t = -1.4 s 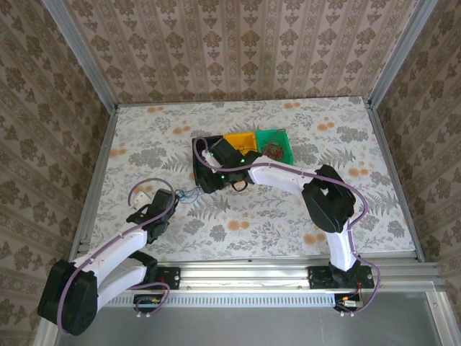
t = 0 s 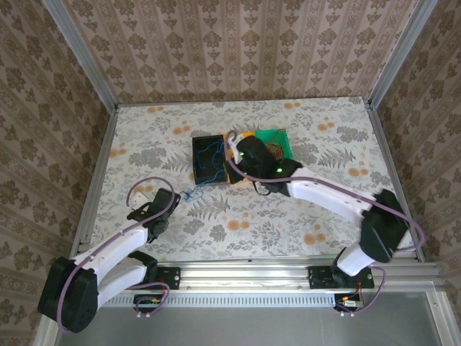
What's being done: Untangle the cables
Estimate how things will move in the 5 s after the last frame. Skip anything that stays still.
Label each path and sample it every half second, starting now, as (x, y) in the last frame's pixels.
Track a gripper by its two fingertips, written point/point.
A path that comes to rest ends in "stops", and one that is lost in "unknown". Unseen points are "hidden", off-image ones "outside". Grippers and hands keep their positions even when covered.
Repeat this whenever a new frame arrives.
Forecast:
blue cable: (195, 192) (258, 156) (321, 121) (242, 151) (208, 141) (207, 154) (208, 157) (208, 157) (208, 157) (208, 157) hidden
black cable: (176, 199) (175, 201) (175, 203) hidden hidden hidden (173, 207) (197, 183) (221, 159) (241, 142) (244, 153)
robot's left gripper: (155, 211)/(155, 211) (147, 219)/(147, 219) (155, 206)/(155, 206) (160, 210)/(160, 209) (160, 209)/(160, 209) (160, 208)/(160, 208) (158, 190)/(158, 189) (161, 150)/(161, 150) (201, 92)/(201, 92) (242, 123)/(242, 123) (238, 138)/(238, 138)
robot's right gripper: (228, 163)/(228, 163) (306, 120)/(306, 120) (318, 119)/(318, 119) (244, 93)/(244, 93) (213, 120)/(213, 120) (209, 146)/(209, 146) (209, 144)/(221, 140) (250, 148)/(263, 147) (279, 147)/(293, 149) (292, 149)/(306, 152) (293, 150)/(307, 153)

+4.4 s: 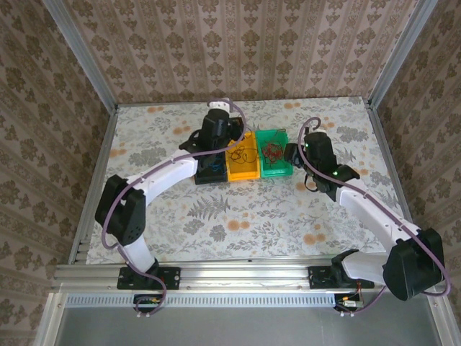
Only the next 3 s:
black cable: (240, 140) (245, 151) (243, 158) stops
robot's left gripper: (239, 119)/(239, 119) (240, 133)/(240, 133) (225, 141)/(246, 137) (173, 148)/(198, 139) (117, 182)/(142, 172) (126, 171)/(151, 166) (131, 170)/(156, 167)
robot's right gripper: (290, 147)/(304, 150) (293, 150)/(307, 153) (293, 150)/(307, 153) (312, 149)/(327, 153) (320, 166)/(346, 172) (312, 159)/(337, 161) (310, 158)/(335, 159)

